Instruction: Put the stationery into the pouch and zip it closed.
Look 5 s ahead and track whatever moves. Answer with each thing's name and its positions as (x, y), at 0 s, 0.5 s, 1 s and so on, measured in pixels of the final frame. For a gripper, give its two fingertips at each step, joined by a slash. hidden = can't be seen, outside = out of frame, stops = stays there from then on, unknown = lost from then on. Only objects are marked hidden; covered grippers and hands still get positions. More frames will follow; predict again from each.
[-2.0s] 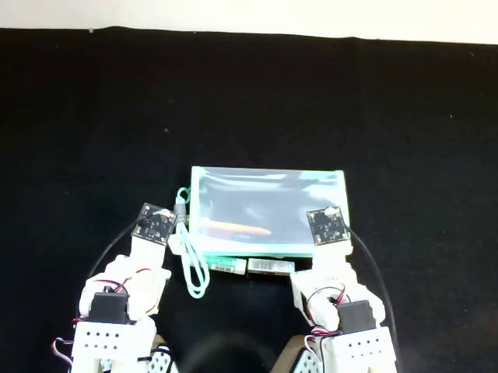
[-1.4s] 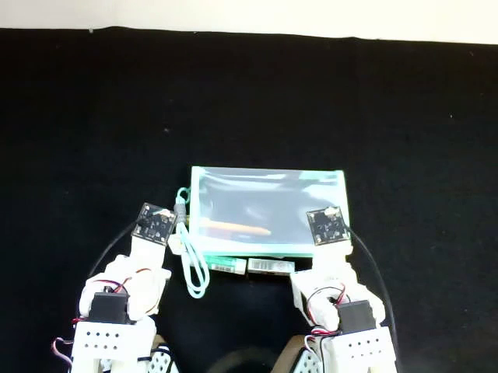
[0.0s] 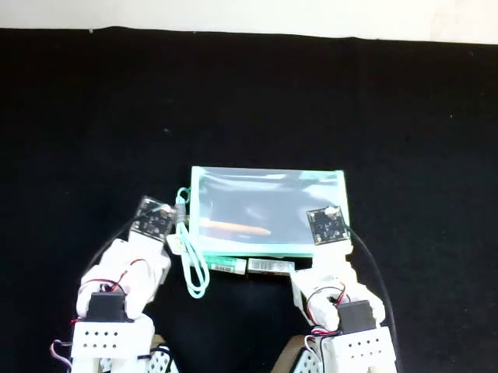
translucent pouch with mint zipper: (269, 212) (269, 212) (269, 212) (269, 212) (269, 212) (269, 212) (268, 212) (268, 219) (259, 213) (251, 200) (256, 189)
left gripper: (163, 247)/(156, 245) (164, 234)/(134, 230) (191, 251)/(141, 241) (192, 258)/(146, 247) (179, 247)/(153, 241) (166, 228)/(157, 225) (156, 183)/(147, 181) (147, 164)/(139, 162) (139, 136)/(130, 134) (158, 96)/(149, 94) (195, 67)/(187, 65)
right gripper: (315, 257)/(321, 256) (315, 259)/(321, 258) (313, 267)/(319, 265) (313, 266)/(319, 265) (313, 265)/(319, 264) (311, 258)/(317, 257) (303, 232)/(308, 233) (306, 223)/(312, 225) (316, 214)/(322, 216) (315, 188)/(320, 189) (307, 158)/(313, 159)

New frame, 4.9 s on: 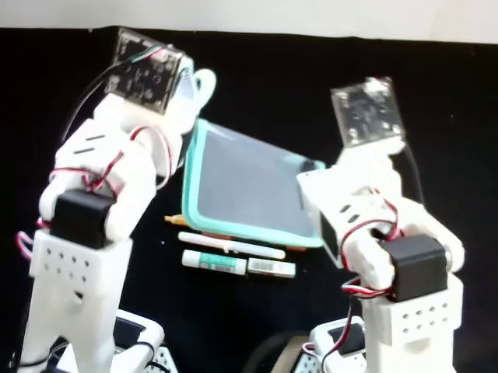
translucent pouch with mint zipper: (254, 190) (263, 185) (272, 179) (276, 179) (276, 178) (275, 176) (275, 176) (272, 176) stops
left gripper: (188, 68)/(179, 66) (227, 64)/(219, 62) (267, 61)/(259, 58) (284, 61)/(276, 58) (283, 61)/(276, 58) (283, 61)/(275, 58) (283, 61)/(275, 58) (282, 65)/(274, 62) (280, 70)/(272, 67) (280, 72)/(272, 69) (281, 77)/(273, 74)
right gripper: (307, 160)/(313, 161) (308, 151)/(314, 151) (309, 141)/(315, 142) (303, 133)/(311, 132) (290, 130)/(306, 122) (272, 122)/(290, 112) (263, 117)/(284, 103) (261, 116)/(284, 102) (259, 116)/(282, 104) (263, 118)/(277, 111) (268, 119)/(275, 115)

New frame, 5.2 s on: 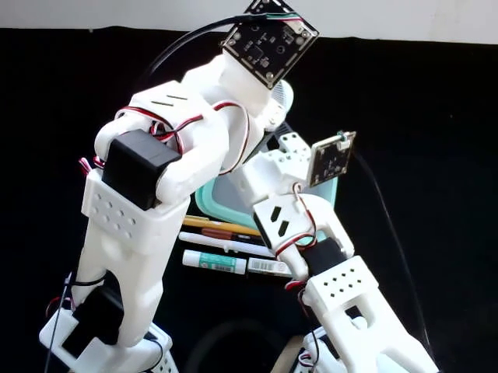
translucent pouch with mint zipper: (268, 176) (267, 175) (267, 175) (267, 173) (266, 170) (265, 166) (253, 163) (233, 160) (213, 162) (190, 169) (168, 176)
left gripper: (281, 81)/(273, 78) (280, 80)/(266, 74) (279, 79)/(259, 69) (271, 78)/(244, 66) (231, 77)/(199, 69) (192, 77)/(154, 71) (170, 84)/(131, 80) (161, 96)/(122, 93) (150, 100)/(110, 98) (137, 91)/(93, 91) (124, 82)/(76, 84)
right gripper: (268, 119)/(275, 115) (269, 118)/(276, 114) (269, 118)/(276, 114) (268, 114)/(275, 110) (260, 95)/(270, 93) (253, 76)/(265, 76) (235, 65)/(248, 66) (211, 58)/(223, 60) (192, 59)/(204, 61) (182, 69)/(193, 70) (171, 80)/(183, 80)

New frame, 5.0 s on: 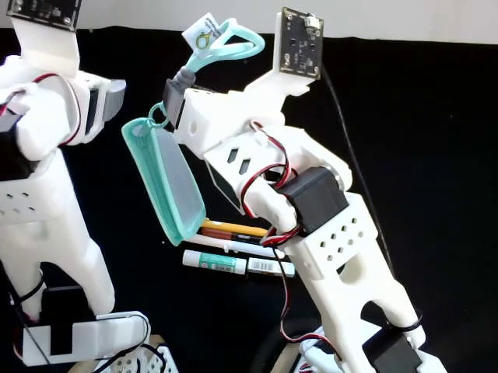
translucent pouch with mint zipper: (168, 176) (168, 176) (168, 176) (173, 164) (166, 152) (162, 147) (160, 144) (161, 143) (159, 133) (151, 107) (154, 102)
left gripper: (124, 82)/(76, 84) (121, 113)/(75, 93) (143, 118)/(105, 93) (151, 113)/(119, 88) (134, 105)/(129, 100) (120, 106)/(116, 101) (114, 108)/(110, 102) (115, 108)/(110, 102) (112, 101)/(107, 95) (103, 84)/(99, 78) (104, 80)/(99, 75)
right gripper: (171, 80)/(183, 80) (171, 80)/(183, 80) (171, 80)/(183, 80) (186, 73)/(197, 75) (182, 75)/(193, 76) (203, 73)/(214, 74) (222, 73)/(235, 73) (231, 78)/(248, 72) (245, 105)/(266, 96) (268, 166)/(294, 157) (274, 187)/(299, 178)

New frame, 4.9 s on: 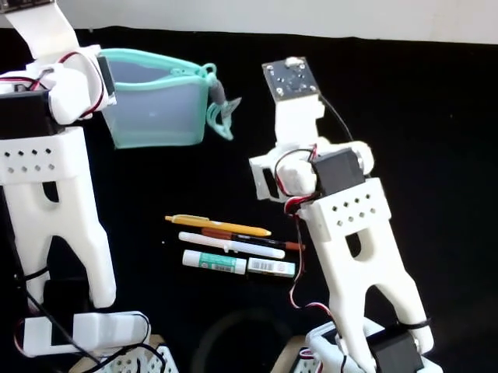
translucent pouch with mint zipper: (154, 100) (152, 107) (153, 112) (154, 117) stops
left gripper: (105, 78)/(100, 73) (102, 87)/(96, 83) (103, 97)/(98, 92) (105, 106)/(100, 101) stops
right gripper: (273, 183)/(298, 176) (277, 199)/(301, 188) (278, 202)/(302, 191) (278, 203)/(302, 191) (254, 253)/(271, 232) (236, 272)/(245, 246) (221, 286)/(226, 259) (218, 277)/(224, 251) (212, 270)/(219, 245) (210, 260)/(221, 236) (209, 263)/(219, 238)

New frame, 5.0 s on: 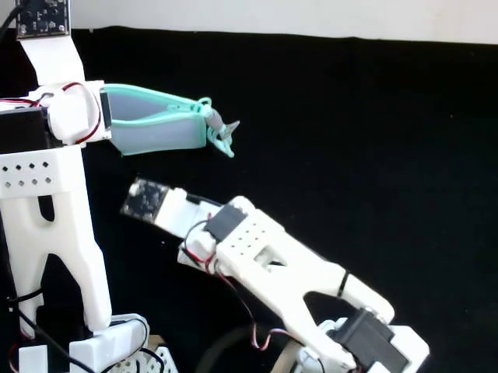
green and white glue stick: hidden hidden hidden hidden hidden (213, 250) hidden hidden (135, 97) (135, 89) (135, 76)
right gripper: (209, 263)/(219, 238) (206, 271)/(215, 246) (211, 271)/(218, 250) (206, 269)/(212, 252) (206, 265)/(212, 250) (198, 244)/(209, 231) (179, 206)/(193, 193) (151, 158)/(169, 145) (124, 111)/(144, 96) (114, 84)/(135, 70) (116, 70)/(137, 58)

